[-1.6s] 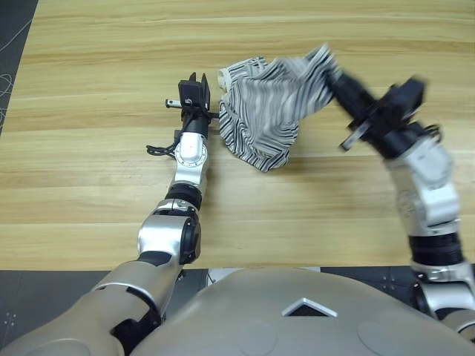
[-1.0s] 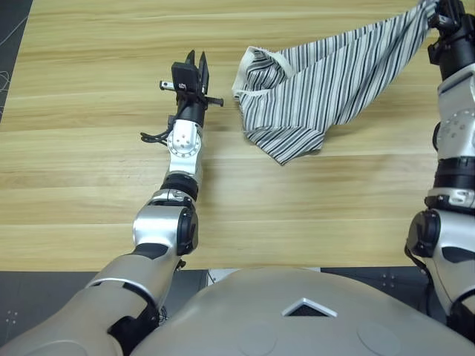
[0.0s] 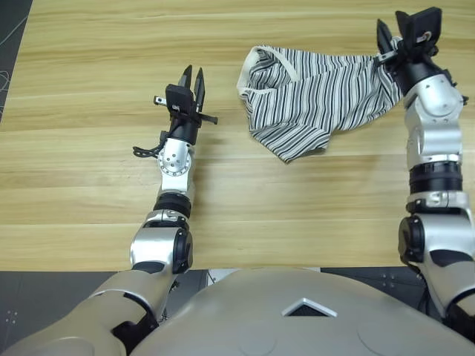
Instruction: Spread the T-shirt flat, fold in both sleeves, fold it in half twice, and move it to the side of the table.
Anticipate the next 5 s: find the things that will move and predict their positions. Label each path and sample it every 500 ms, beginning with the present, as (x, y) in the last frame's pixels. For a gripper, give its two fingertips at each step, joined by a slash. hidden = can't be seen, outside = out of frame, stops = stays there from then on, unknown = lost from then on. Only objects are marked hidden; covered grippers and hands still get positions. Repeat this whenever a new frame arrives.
black and white striped T-shirt: (317, 96) (317, 96) (317, 96) (321, 101) (326, 107) (332, 113) (342, 57) (344, 36) stops
left gripper: (191, 65)/(201, 67) (188, 63)/(198, 65) (185, 61)/(195, 63) (185, 60)/(195, 62) (185, 59)/(196, 61) (186, 59)/(197, 60) (233, 68)/(241, 76) (260, 80)/(267, 85) (264, 78)/(274, 84) (263, 74)/(278, 80) (263, 70)/(282, 78)
right gripper: (397, 11)/(379, 19) (338, 67)/(322, 78) (279, 122)/(264, 137) (282, 143)/(271, 156) (301, 156)/(294, 165) (319, 168)/(316, 174) outside outside outside outside outside

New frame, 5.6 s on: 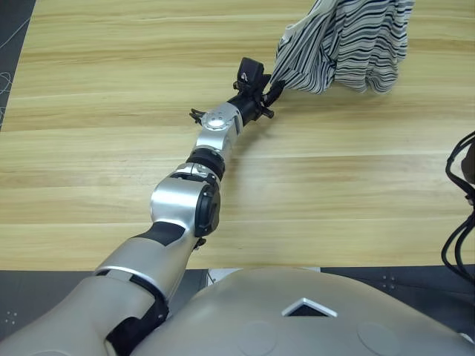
black and white striped T-shirt: (344, 36) (344, 36) (297, 26) (264, 28) (260, 61) (258, 98) (256, 135) (257, 145) stops
left gripper: (272, 75)/(285, 81) (277, 75)/(281, 76) outside outside outside outside (179, 200)/(179, 205) (180, 205)/(179, 211) (182, 208)/(181, 215) (185, 210)/(183, 217) (187, 212)/(186, 218)
right gripper: outside outside outside outside outside outside (348, 148)/(350, 164) (316, 177)/(319, 197) (308, 186)/(310, 208) (320, 178)/(321, 199) (321, 189)/(323, 195)

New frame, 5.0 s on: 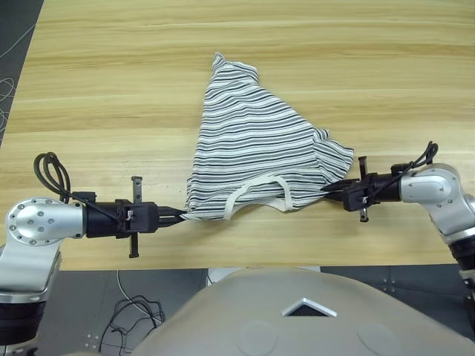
black and white striped T-shirt: (258, 148) (258, 189) (251, 152) (238, 64) (235, 29) (247, 87) (253, 143) (250, 163) stops
left gripper: (187, 212)/(186, 218) (194, 251)/(192, 260) outside outside outside (158, 66)/(155, 75) (189, 176)/(186, 184) (194, 245)/(192, 253) (203, 231)/(199, 246) (175, 198)/(175, 213) (174, 182)/(175, 195)
right gripper: (321, 189)/(323, 195) (342, 198)/(344, 205) outside outside outside (345, 67)/(343, 74) (339, 176)/(343, 183) (330, 199)/(333, 205) (336, 199)/(338, 208) (295, 158)/(294, 167) (292, 165)/(291, 173)

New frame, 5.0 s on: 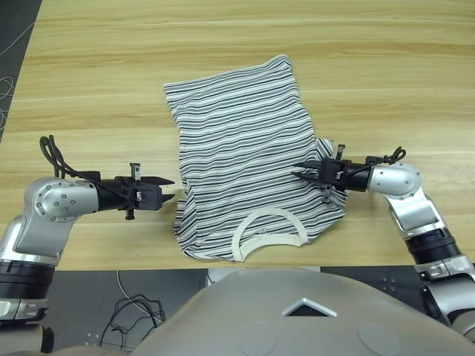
black and white striped T-shirt: (250, 165) (250, 165) (250, 165) (245, 167) (233, 172) (220, 177) stops
left gripper: (174, 182)/(175, 195) (179, 183)/(179, 195) (183, 184)/(183, 196) (173, 186)/(175, 198) (145, 193)/(149, 204) (117, 199)/(122, 210) (142, 185)/(147, 200) (128, 185)/(131, 200) (122, 192)/(132, 208) (125, 200)/(135, 215) (121, 199)/(132, 212)
right gripper: (292, 165)/(291, 173) (294, 166)/(292, 173) (295, 167)/(293, 174) (297, 169)/(296, 176) (301, 173)/(300, 180) (305, 177)/(304, 184) (307, 170)/(306, 177) stops

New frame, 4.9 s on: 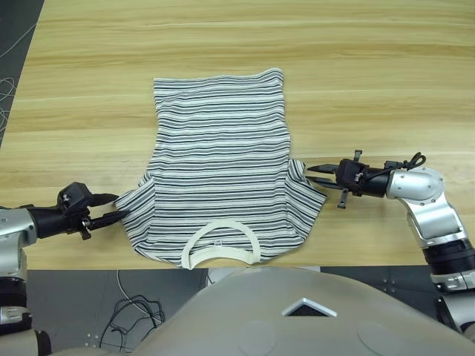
left gripper: (120, 197)/(131, 211) (128, 204)/(135, 213) (134, 209)/(139, 214) (138, 205)/(145, 211) (166, 208)/(174, 214) (185, 208)/(193, 213) (179, 182)/(190, 195) (165, 150)/(181, 174) (152, 118)/(173, 152) (159, 125)/(180, 158) (168, 134)/(189, 165)
right gripper: (307, 169)/(306, 177) (307, 170)/(306, 178) (308, 170)/(306, 178) (307, 172)/(305, 179) (304, 174)/(304, 181) (304, 174)/(304, 181) (313, 176)/(311, 185) (324, 178)/(321, 190) (335, 181)/(330, 194) (323, 188)/(320, 199) (321, 191)/(318, 200)

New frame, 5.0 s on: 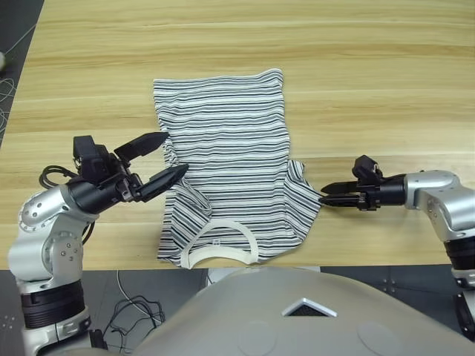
black and white striped T-shirt: (229, 171) (228, 171) (227, 170) (224, 169) stops
left gripper: (168, 134)/(189, 165) (172, 134)/(191, 165) (173, 133)/(192, 164) (174, 133)/(192, 164) (175, 133)/(194, 165) (181, 132)/(197, 163) (166, 138)/(182, 176) (174, 190)/(171, 232) (189, 214)/(172, 251) (200, 220)/(186, 252) (197, 244)/(193, 257)
right gripper: (321, 191)/(318, 200) (320, 196)/(315, 202) (311, 191)/(305, 198) (289, 186)/(283, 193) (262, 187)/(256, 194) (250, 177)/(245, 191) (296, 154)/(295, 174) (308, 189)/(312, 219) (273, 207)/(282, 238) (262, 219)/(272, 243) (264, 231)/(269, 240)

